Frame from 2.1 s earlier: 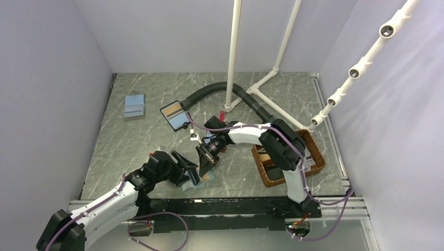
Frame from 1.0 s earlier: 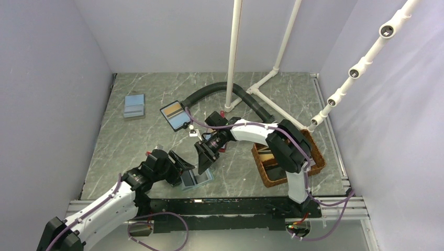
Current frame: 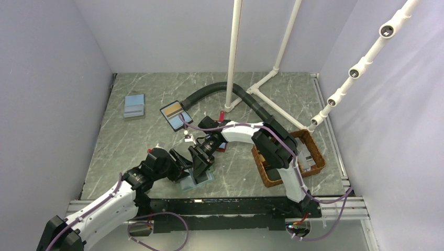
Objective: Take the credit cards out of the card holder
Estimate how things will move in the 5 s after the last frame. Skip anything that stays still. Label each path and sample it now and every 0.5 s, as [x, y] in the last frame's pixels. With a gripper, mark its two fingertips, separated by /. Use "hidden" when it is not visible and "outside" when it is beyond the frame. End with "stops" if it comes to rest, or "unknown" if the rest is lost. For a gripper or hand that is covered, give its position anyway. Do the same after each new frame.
green card holder: [196, 180] [196, 180] [196, 180] [196, 180] [196, 180] [196, 179] [195, 177] [194, 174] [202, 164] [201, 159] [204, 159]
silver card with black stripe: hidden hidden hidden hidden hidden hidden hidden [198, 170] [208, 161] hidden hidden
robot's left gripper: [189, 173]/[195, 164] [189, 172]/[195, 164] [189, 173]/[194, 165] [187, 172]/[192, 165] [188, 172]/[191, 168] [186, 173]/[189, 169] [185, 177]/[186, 176] [186, 173]/[186, 173] [198, 162]/[198, 162] [203, 157]/[203, 157] [204, 157]/[204, 157]
robot's right gripper: [194, 177]/[199, 176] [194, 177]/[197, 177] [194, 178]/[196, 177] [194, 178]/[195, 178] [194, 178]/[195, 178] [195, 178]/[197, 178] [200, 178]/[200, 178] [204, 168]/[207, 164] [208, 169]/[207, 165] [210, 160]/[210, 158] [209, 160]/[209, 160]

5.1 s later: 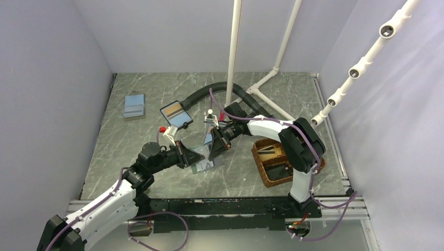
green card holder: [205, 159] [206, 159] [205, 161] [209, 159] [210, 161] [210, 161] [206, 163] [205, 165] [205, 168] [204, 171] [201, 173]
white printed credit card: [203, 161] [204, 160] [204, 161] [208, 159] [208, 161] [209, 161] [208, 161] [211, 162] [215, 162] [218, 163] [239, 146]
robot's left gripper: [204, 156]/[204, 156] [200, 157]/[201, 156] [197, 160]/[197, 160] [194, 163]/[194, 163] [192, 166]/[198, 163] [201, 162]/[201, 162] [198, 164]/[198, 164] [195, 167]/[195, 167] [194, 170]/[194, 170] [191, 174]/[191, 174] [174, 177]/[185, 168]
robot's right gripper: [209, 159]/[208, 159] [209, 158]/[209, 158] [209, 160]/[209, 160] [212, 159]/[212, 159] [213, 161]/[213, 161] [213, 161]/[213, 161] [213, 161]/[213, 161] [216, 163]/[216, 163] [221, 161]/[221, 161] [224, 162]/[224, 162] [244, 146]/[244, 146]

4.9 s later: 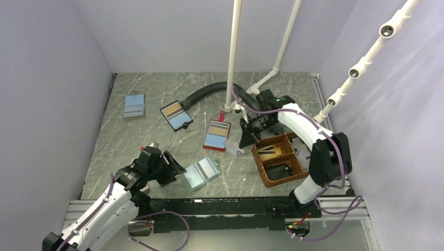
white printed credit card: [234, 147] [276, 139] [292, 144] [299, 146] [300, 147] [300, 148] [300, 149] [300, 149] hidden hidden hidden
robot's left gripper: [176, 178]/[185, 170] [170, 162]/[185, 152] [173, 156]/[190, 149] [173, 155]/[189, 149] [173, 155]/[189, 149] [174, 157]/[190, 151] [181, 160]/[194, 153] [192, 164]/[199, 158] [199, 171]/[205, 166] stops
robot's right gripper: [240, 147]/[240, 147] [282, 141]/[282, 141] [301, 149]/[301, 149] [306, 149]/[306, 149] [309, 149]/[309, 149] [305, 155]/[307, 154] [302, 152]/[309, 149] [274, 151]/[276, 144] [224, 162]/[226, 159] [207, 170]/[209, 169] [206, 168]/[209, 167]

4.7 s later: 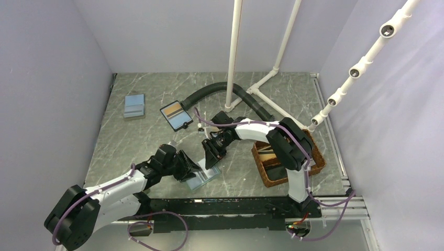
robot's left gripper: [195, 174]/[201, 169] [197, 173]/[202, 168] [196, 173]/[201, 168] [197, 173]/[201, 168] [196, 173]/[201, 168] [195, 173]/[200, 168] [196, 173]/[200, 168] [197, 172]/[200, 169] [199, 171]/[199, 171] [195, 174]/[195, 174] [193, 176]/[193, 176]

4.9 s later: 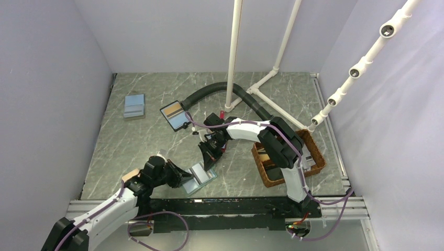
silver card with black stripe: [199, 174] [197, 174] [196, 175] [194, 173] [193, 163] [204, 147] [210, 140] [212, 138] [230, 141] [272, 145] [295, 144]
robot's left gripper: [193, 176]/[193, 176] [192, 176]/[192, 176] [189, 177]/[189, 177] [186, 175]/[186, 175] [187, 164]/[187, 164] [198, 148]/[198, 148] [204, 142]/[204, 142] [205, 140]/[205, 140] [190, 141]/[200, 140] [177, 150]/[190, 146] [181, 155]/[195, 150]
robot's right gripper: [206, 170]/[206, 170] [206, 170]/[206, 170] [208, 169]/[208, 169] [211, 166]/[211, 166] [214, 156]/[216, 151] [216, 143]/[217, 138] [215, 140]/[215, 135] [215, 137]/[215, 137] [230, 140]/[230, 140] [275, 144]/[275, 144] [297, 143]/[297, 143]

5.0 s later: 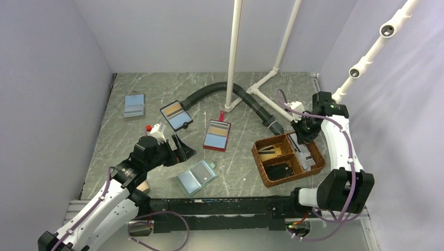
robot's left gripper: [181, 155]/[195, 151] [182, 156]/[196, 152] [184, 155]/[197, 151] [186, 165]/[197, 157] [192, 173]/[198, 166] [193, 180]/[200, 173] [195, 178]/[202, 171] [195, 178]/[199, 172] [192, 178]/[195, 175] [190, 175]/[196, 166] [189, 178]/[195, 169]
robot's right gripper: [299, 143]/[299, 143] [303, 147]/[303, 147] [308, 148]/[312, 145] [279, 143]/[282, 139] [222, 160]/[222, 158] [207, 171]/[209, 170] [206, 174]/[207, 173] [203, 177]/[204, 176] [202, 175]/[202, 174] stops

